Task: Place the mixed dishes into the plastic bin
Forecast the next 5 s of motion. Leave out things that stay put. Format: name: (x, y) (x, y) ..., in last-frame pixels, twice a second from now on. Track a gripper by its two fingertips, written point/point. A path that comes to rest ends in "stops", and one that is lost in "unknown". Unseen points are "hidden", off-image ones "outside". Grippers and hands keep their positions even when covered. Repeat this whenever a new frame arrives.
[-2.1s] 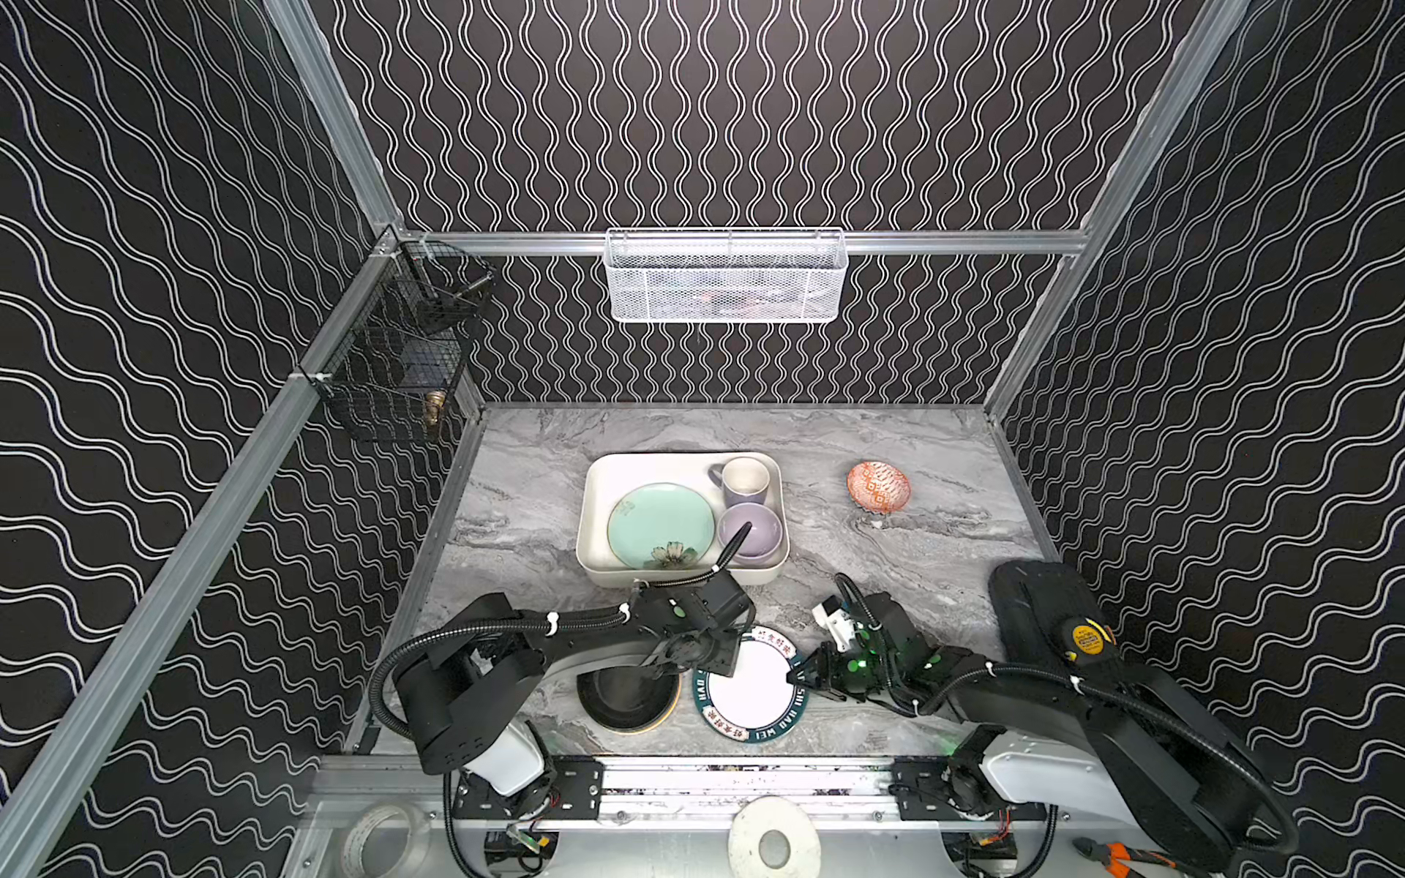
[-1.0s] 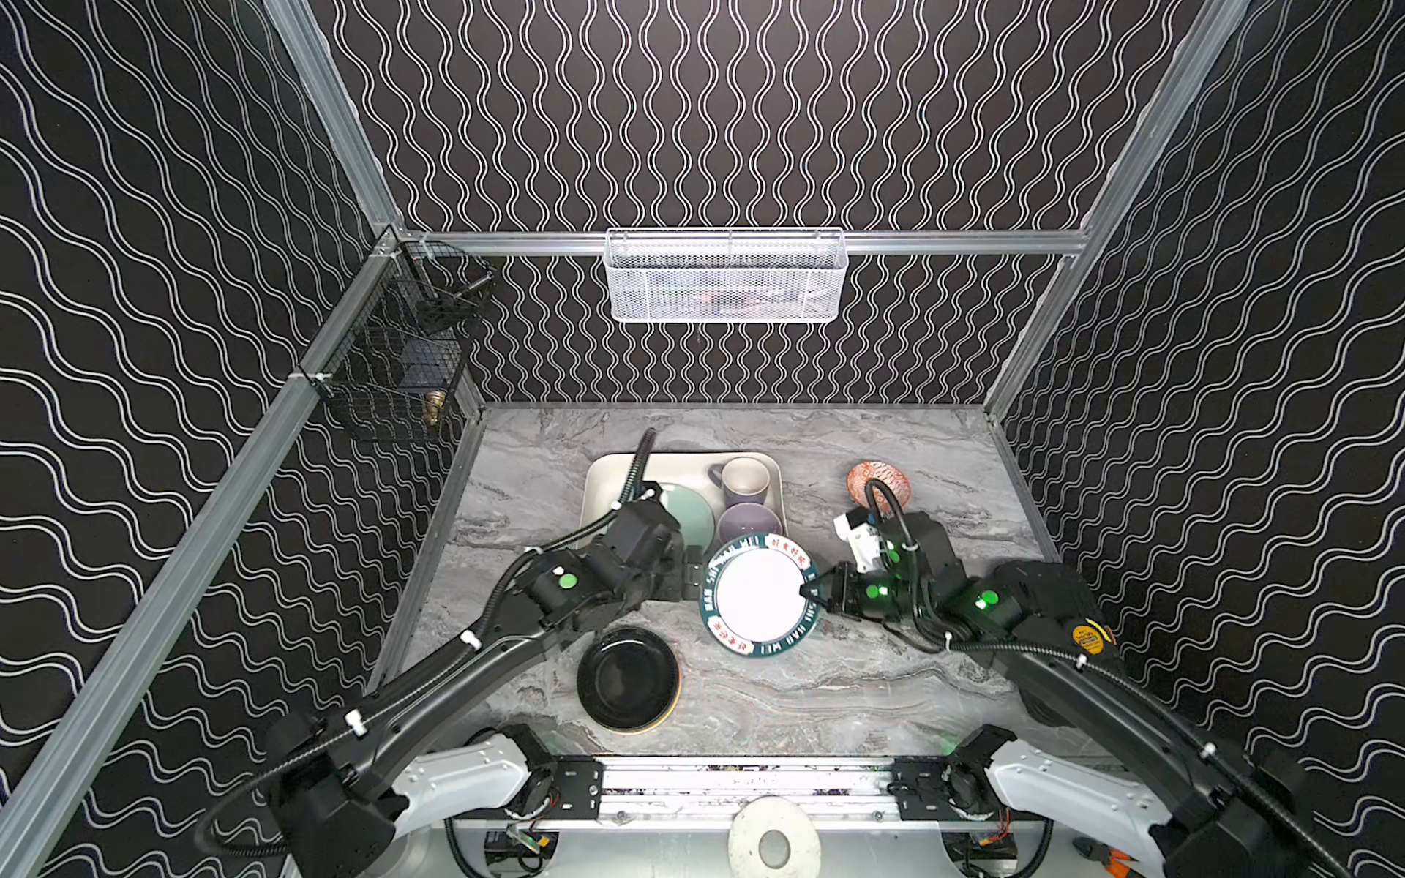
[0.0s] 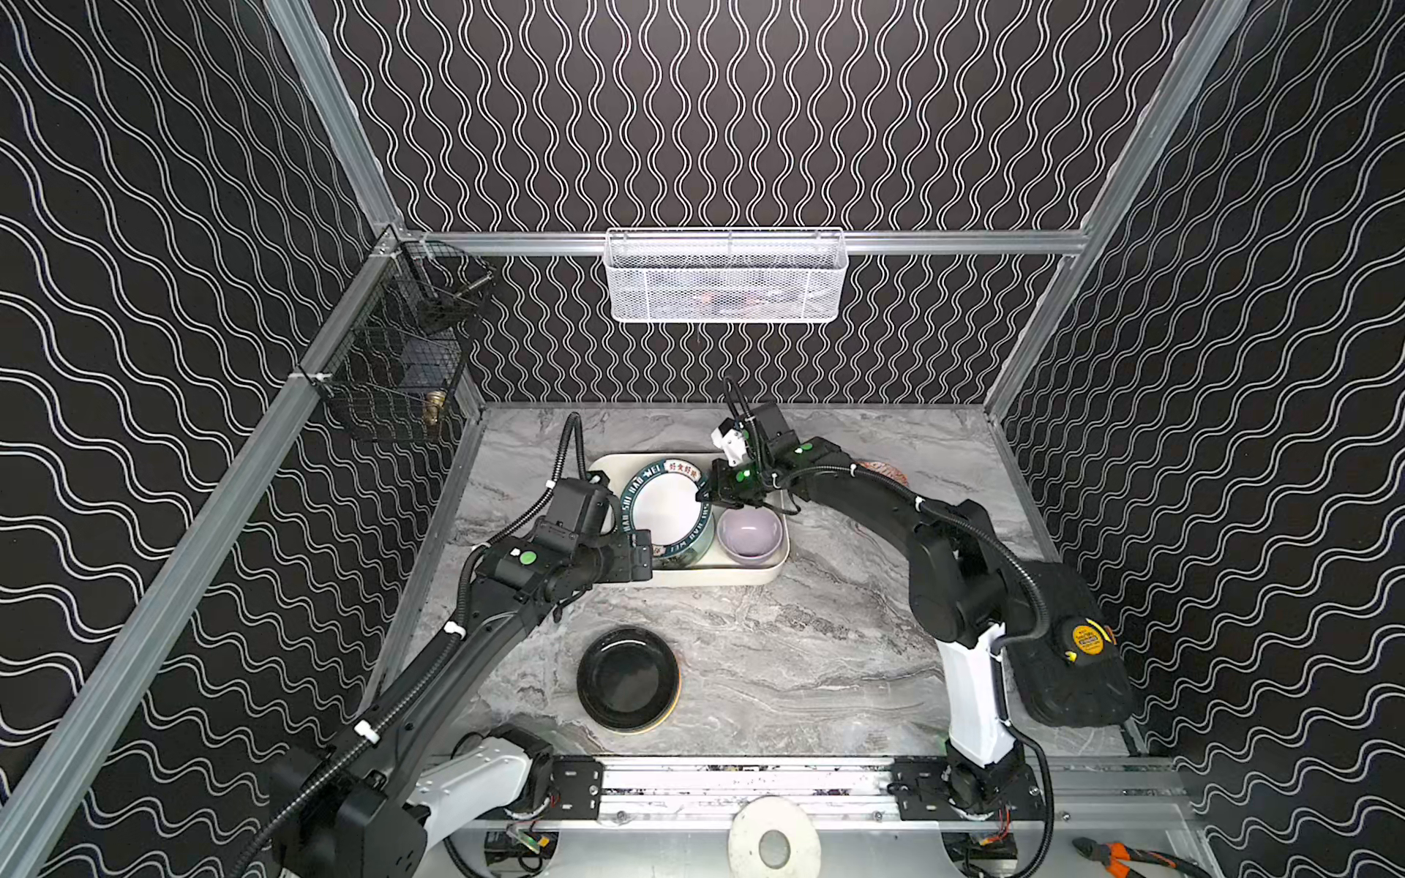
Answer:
black plate: (628, 678) (628, 678) (628, 678) (628, 678) (628, 678) (628, 678) (628, 678) (628, 678) (628, 678) (637, 678) (685, 650)
robot's left gripper: (593, 552)/(650, 550) (599, 552)/(653, 549) (602, 551)/(655, 547) (605, 553)/(658, 549) (606, 554)/(659, 550) (607, 554)/(659, 550) (593, 555)/(647, 549) (574, 595)/(627, 578) (576, 617)/(627, 594) (577, 614)/(628, 591) (587, 614)/(636, 593)
robot's right gripper: (698, 497)/(699, 497) (692, 502)/(694, 502) (692, 507)/(696, 507) (690, 506)/(704, 507) (694, 500)/(708, 501) (701, 497)/(717, 496) (699, 589)/(715, 584) (672, 641)/(687, 635) (666, 660)/(677, 654) (676, 652)/(680, 650) (724, 627)/(725, 626)

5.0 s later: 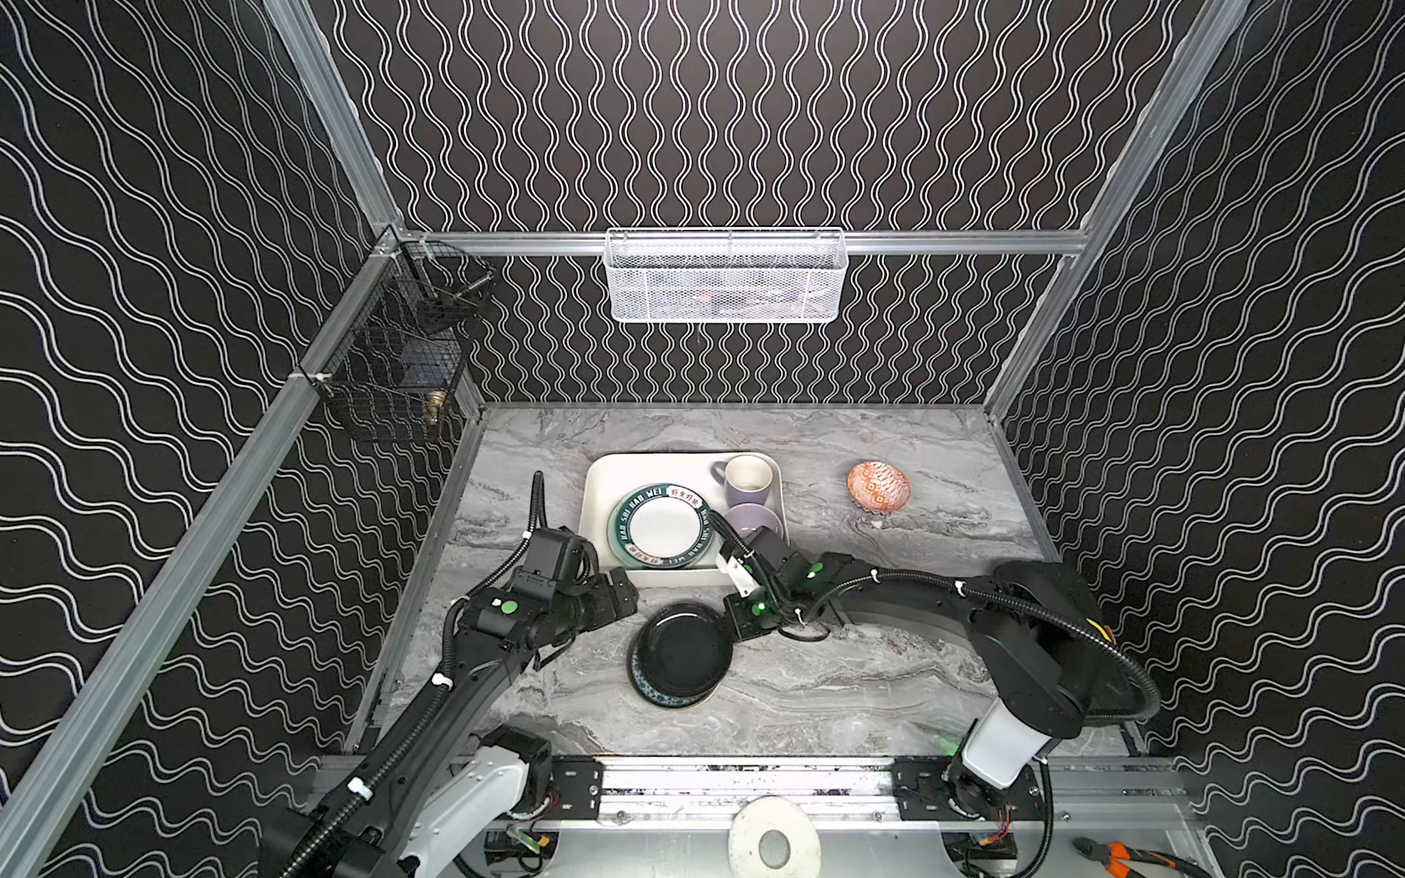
black plate: (685, 650) (695, 629) (686, 559) (663, 525) stops
robot's left gripper: (587, 614)/(636, 593) (589, 593)/(639, 574) (587, 566)/(640, 549) (584, 545)/(639, 534) (587, 546)/(641, 534) (590, 545)/(643, 534) (587, 550)/(641, 539) (582, 574)/(636, 563) (581, 593)/(634, 581) (585, 598)/(637, 586) (618, 631)/(669, 630)
robot's right gripper: (724, 627)/(725, 626) (734, 612)/(735, 612) (727, 535)/(728, 535) (700, 503)/(701, 503) (702, 505)/(702, 505) (699, 506)/(707, 505) (717, 513)/(727, 510) (722, 643)/(732, 639) (711, 651)/(720, 647) (722, 643)/(723, 643) (757, 625)/(759, 625)

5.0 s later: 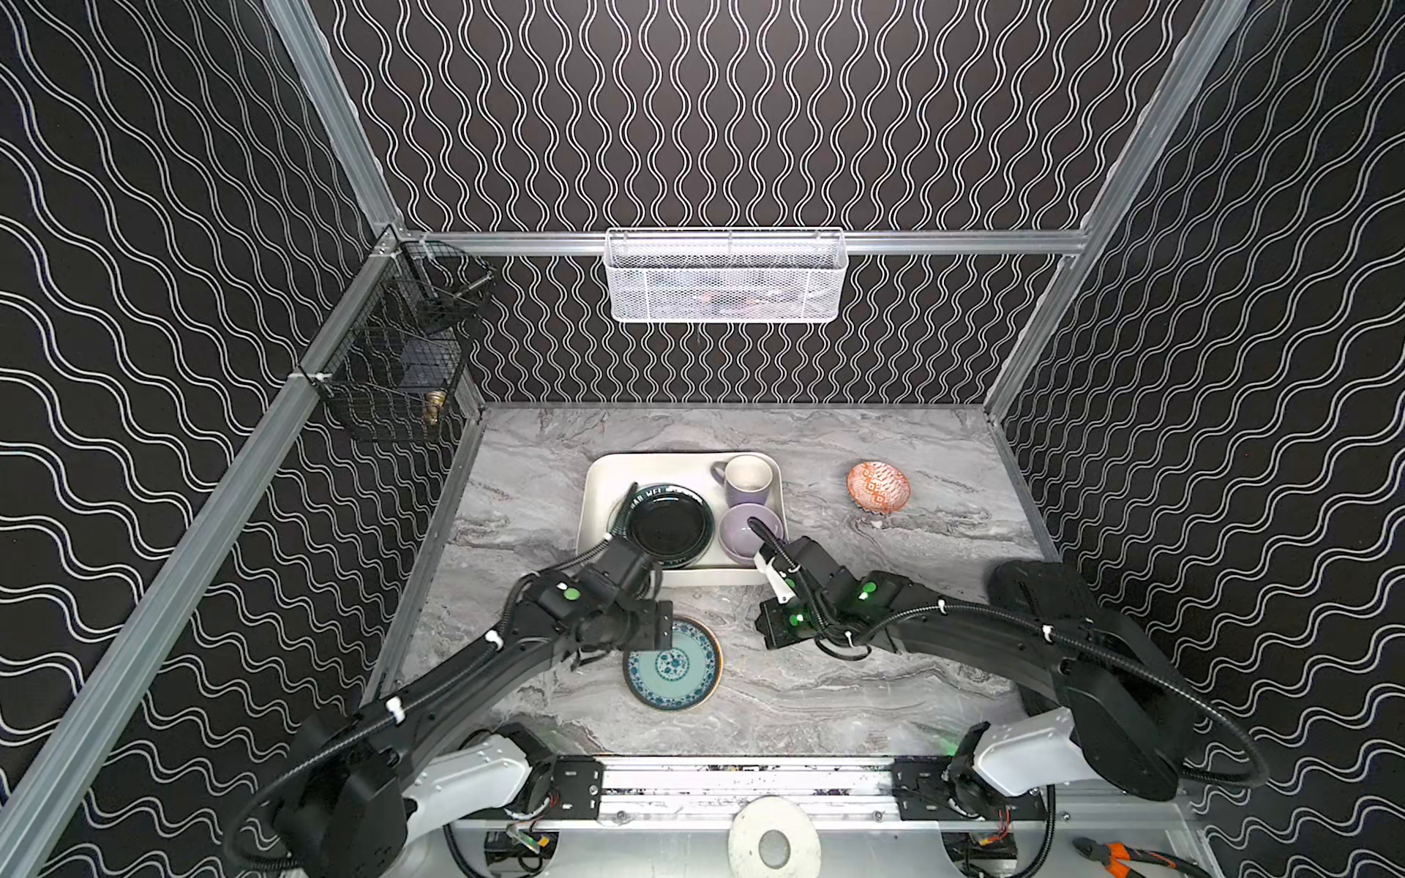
teal patterned plate: (672, 663) (673, 663) (675, 663) (692, 658) (695, 652) (699, 639) (695, 595) (671, 541) (666, 525) stops
robot's left gripper: (618, 631)/(669, 629) (612, 663)/(654, 657) (626, 672)/(643, 669) (643, 663)/(646, 663) (649, 650)/(651, 650) (657, 633)/(659, 633) (662, 591)/(663, 591) (620, 525)/(622, 525) (626, 517)/(627, 516) (633, 521)/(635, 520) (620, 532)/(643, 522)
robot's right gripper: (757, 625)/(759, 625) (781, 621)/(785, 620) (778, 620)/(804, 612) (780, 616)/(809, 607) (783, 609)/(811, 600) (776, 606)/(819, 592) (774, 592)/(818, 577) (765, 573)/(809, 557) stops

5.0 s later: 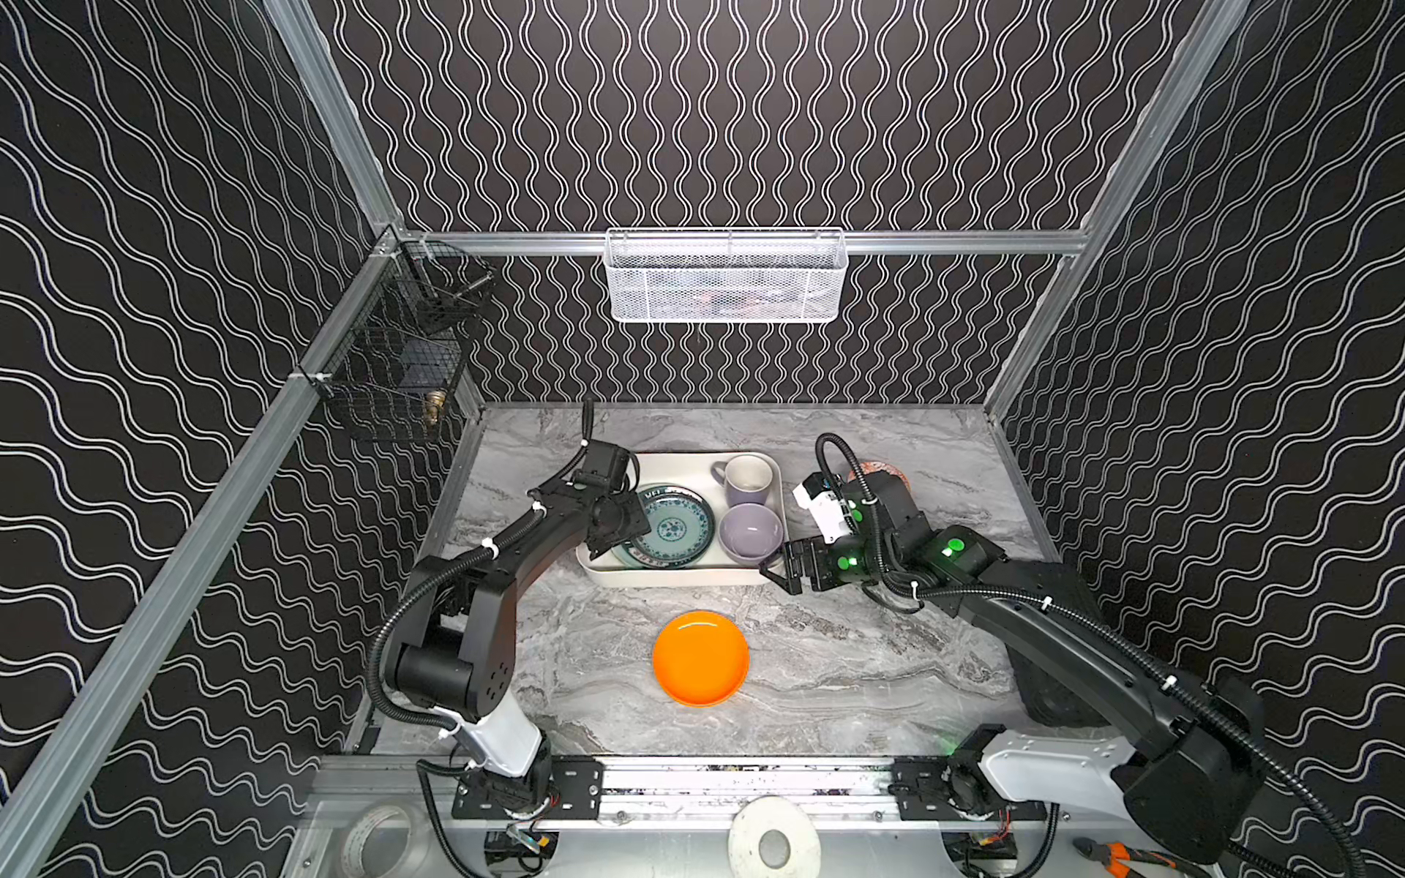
orange plate: (700, 656) (700, 656) (701, 656) (702, 656) (711, 654) (711, 648) (718, 617) (702, 584) (687, 551) (672, 518) (672, 523)
robot's left gripper: (619, 532)/(643, 521) (634, 580)/(660, 573) (640, 662)/(668, 658) (655, 659)/(673, 657) (664, 651)/(667, 651) (667, 638)/(669, 638) (673, 610)/(674, 610) (631, 534)/(633, 534) (628, 516)/(629, 516) (636, 514)/(637, 514) (631, 528)/(632, 528)
robot's right gripper: (762, 569)/(804, 555) (761, 587)/(804, 570) (749, 642)/(793, 620) (762, 635)/(809, 614) (763, 635)/(810, 615) (761, 632)/(809, 611) (758, 620)/(806, 599) (755, 589)/(805, 566) (776, 562)/(827, 545) stops

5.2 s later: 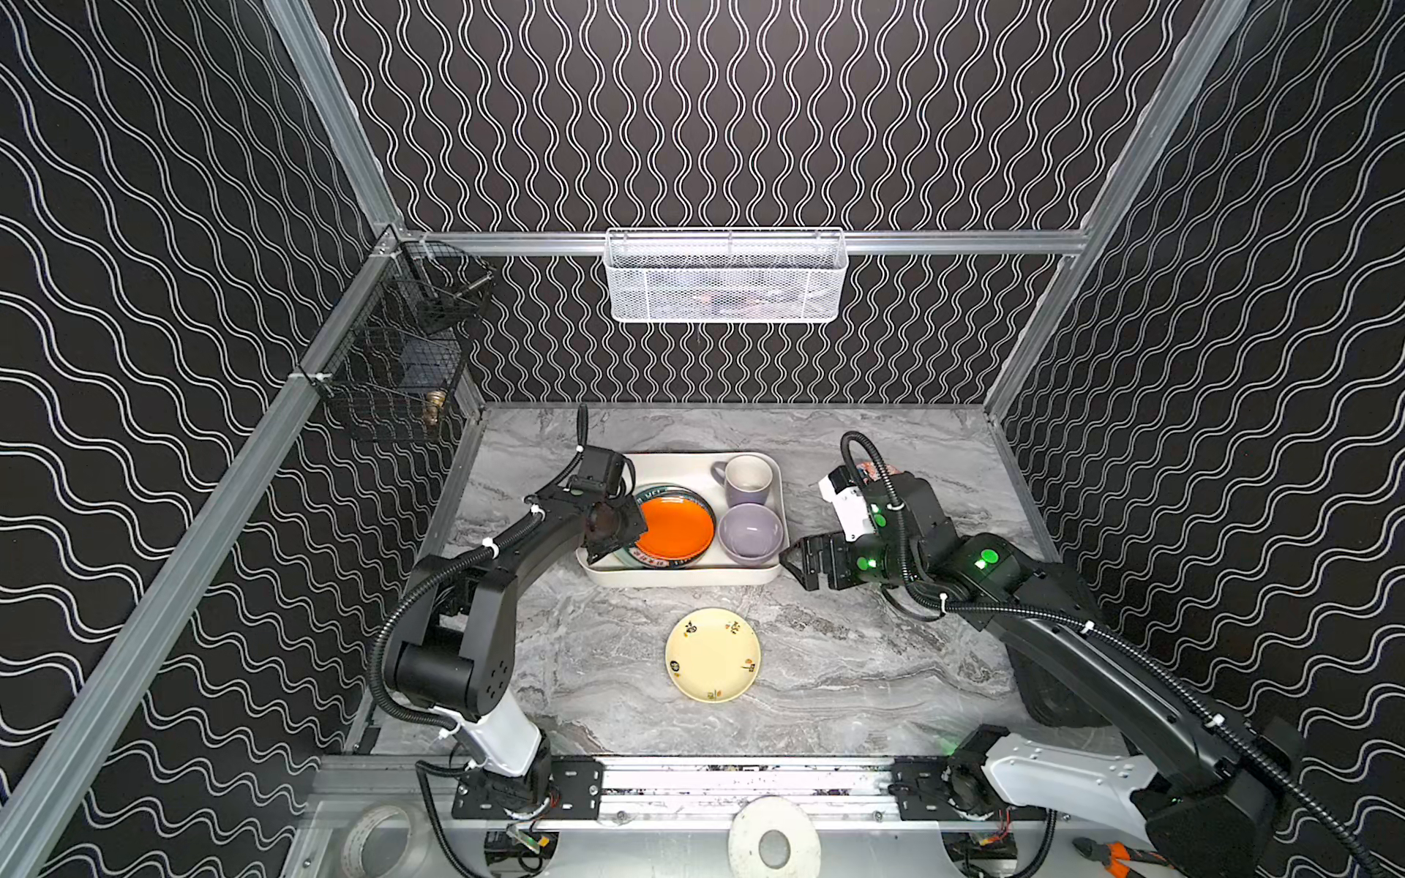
cream plate: (713, 654) (713, 654) (713, 654) (713, 654) (716, 653) (722, 634) (714, 559) (675, 512) stops
robot's left gripper: (630, 531)/(634, 529) (619, 537)/(645, 526) (649, 633)/(678, 628) (654, 663)/(682, 660) (685, 651)/(685, 651) (684, 633)/(686, 632) (669, 547)/(671, 547) (640, 510)/(642, 510) (636, 515)/(637, 514) (636, 525)/(650, 518) (636, 534)/(664, 522)
robot's right gripper: (782, 558)/(830, 545) (783, 558)/(829, 544) (775, 608)/(821, 592) (766, 641)/(814, 623) (777, 634)/(826, 617) (777, 629)/(826, 612) (773, 612)/(823, 592) (789, 578)/(840, 565) (788, 562)/(837, 550) stops

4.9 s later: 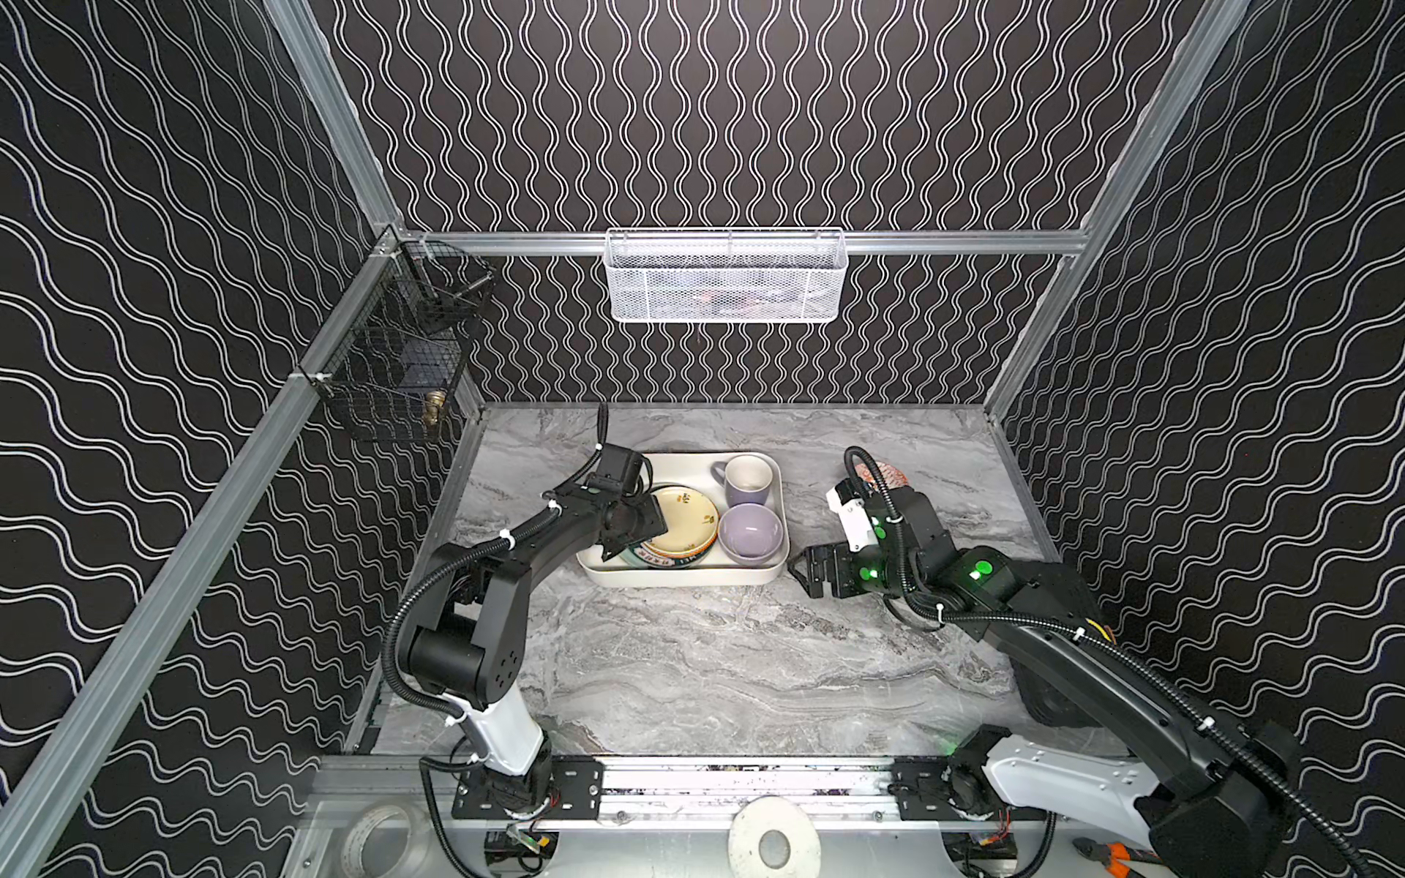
red patterned bowl: (878, 487) (878, 487) (878, 487) (878, 487) (881, 485) (873, 477) (804, 457) (678, 479) (672, 500) stops
robot's left gripper: (635, 533)/(662, 521) (643, 530)/(685, 517) (679, 554)/(731, 562) (678, 551)/(731, 562) (684, 548)/(737, 561) (672, 545)/(727, 558) (633, 553)/(691, 559) (588, 571)/(647, 567) stops
robot's right gripper: (791, 566)/(838, 554) (803, 555)/(853, 548) (872, 492)/(919, 513) (899, 478)/(924, 493) (896, 495)/(904, 500) (909, 486)/(912, 488) (829, 462)/(832, 463) (705, 476)/(709, 475) (696, 501)/(700, 501) (695, 503)/(705, 501) (713, 484)/(716, 484)

